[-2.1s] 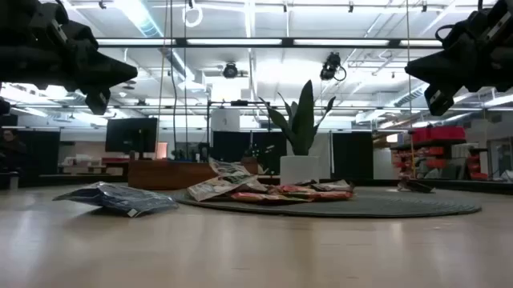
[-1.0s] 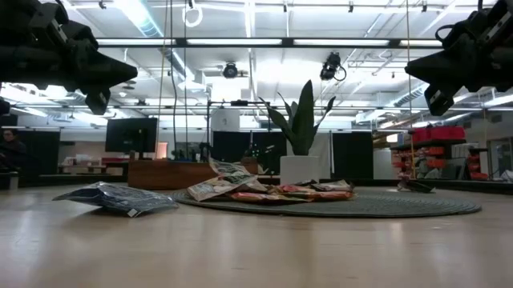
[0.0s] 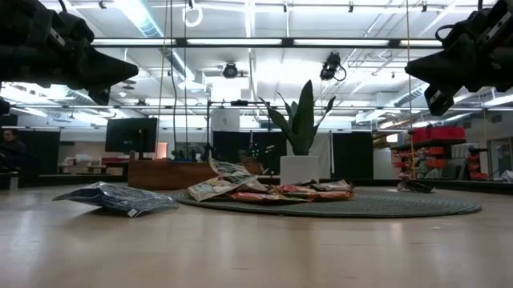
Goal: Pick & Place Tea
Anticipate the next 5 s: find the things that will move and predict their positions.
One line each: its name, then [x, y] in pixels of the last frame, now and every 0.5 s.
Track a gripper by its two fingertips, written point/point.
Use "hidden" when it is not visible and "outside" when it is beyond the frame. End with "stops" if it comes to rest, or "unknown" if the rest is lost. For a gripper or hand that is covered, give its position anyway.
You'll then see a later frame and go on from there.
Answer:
small dark tea packet: [415, 186] [415, 186] [415, 186] [415, 186] [415, 186] [415, 186] [415, 186] [415, 186] [417, 186] [420, 186] [403, 178]
robot's left gripper: [138, 73]/[137, 71] [138, 69]/[137, 67] [139, 45]/[138, 42] [140, 46]/[139, 43] [134, 13]/[133, 10] outside outside [155, 3]/outside [155, 4]/outside stops
robot's right gripper: [408, 67]/[406, 71] [408, 67]/[405, 71] [394, 74]/[394, 78] [400, 23]/[399, 27] [382, 17]/[383, 20] [383, 74]/[397, 80] [400, 145]/[422, 146] [400, 176]/[429, 179] [413, 191]/[442, 196] [431, 195]/[439, 196] [407, 173]/[407, 173]

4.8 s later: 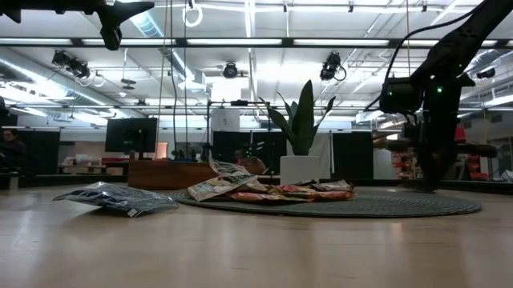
small dark tea packet: [417, 186] [383, 166] [351, 124] [291, 47] [250, 1] hidden hidden hidden hidden hidden hidden
robot's left gripper: [156, 7]/outside [156, 7]/outside [156, 7]/outside [165, 6]/outside outside outside [204, 0]/outside [213, 2]/outside outside outside outside
robot's right gripper: [427, 191]/[427, 191] [385, 149]/[385, 149] [351, 107]/[351, 107] outside outside outside outside outside outside outside outside

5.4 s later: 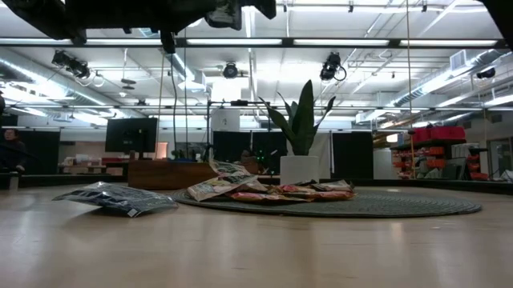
small dark tea packet: [223, 14] [223, 16] [223, 17] hidden hidden hidden hidden [212, 7] [206, 16] [205, 33] [201, 76]
robot's left gripper: [214, 7]/[214, 7] [214, 8]/[214, 8] [214, 10]/[214, 10] outside outside outside outside [191, 13]/outside [203, 29]/[202, 5] [203, 15]/[202, 14] [198, 42]/[198, 42]
robot's right gripper: outside/[225, 5] outside/[225, 13] [223, 8]/[225, 12] outside outside outside outside [222, 6]/[222, 6] [215, 17]/[215, 17] [220, 23]/[220, 23] outside/[239, 6]

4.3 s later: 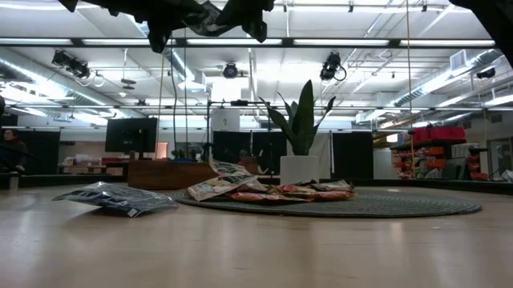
small dark tea packet: [207, 19] [203, 62] [199, 105] [195, 147] [194, 158] [192, 162] hidden hidden hidden hidden hidden
robot's left gripper: [203, 21]/[203, 11] [202, 20]/[202, 19] [201, 87]/[201, 87] [191, 143]/[191, 143] [188, 150]/[188, 150] [188, 150]/[189, 150] [185, 151]/[191, 150] [183, 144]/[192, 143] [169, 60]/[176, 51] [130, 52]/[132, 36] [135, 62]/[119, 49]
robot's right gripper: [219, 22]/[219, 22] [227, 10]/[227, 19] outside outside outside outside outside outside [255, 11]/[257, 29] [244, 52]/[248, 69] [263, 35]/[268, 56]

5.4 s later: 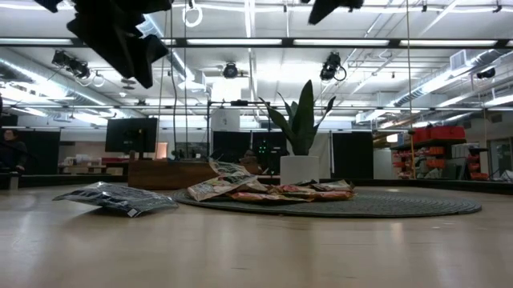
robot's left gripper: [149, 88]/[131, 79] [135, 140]/[112, 134] [129, 166]/[89, 160] [127, 204]/[86, 210] [109, 185]/[105, 185] [177, 54]/[174, 50] outside outside outside outside outside
robot's right gripper: [306, 2]/[313, 22] outside outside/[369, 15] outside/[360, 12] outside/[356, 12] outside outside outside outside outside outside

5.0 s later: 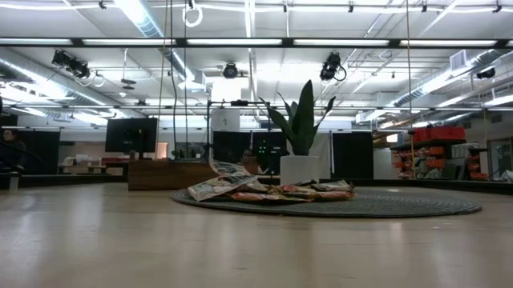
dark blue foil tea packet: hidden [266, 2] [253, 50] [228, 90] [222, 104] [224, 40] [224, 18] [225, 19] [225, 19] [216, 29] [218, 62]
robot's left gripper: outside outside outside outside outside outside [217, 18]/outside [225, 9]/outside [224, 5]/[224, 5] [216, 16]/[216, 15] [215, 48]/[216, 48]
robot's right gripper: outside outside [254, 33]/[254, 33] [211, 74]/[211, 74] [223, 88]/[223, 88] [229, 26]/[229, 26] [230, 1]/[230, 1] [230, 2]/[230, 2] [230, 3]/[230, 3] outside/[276, 5] outside

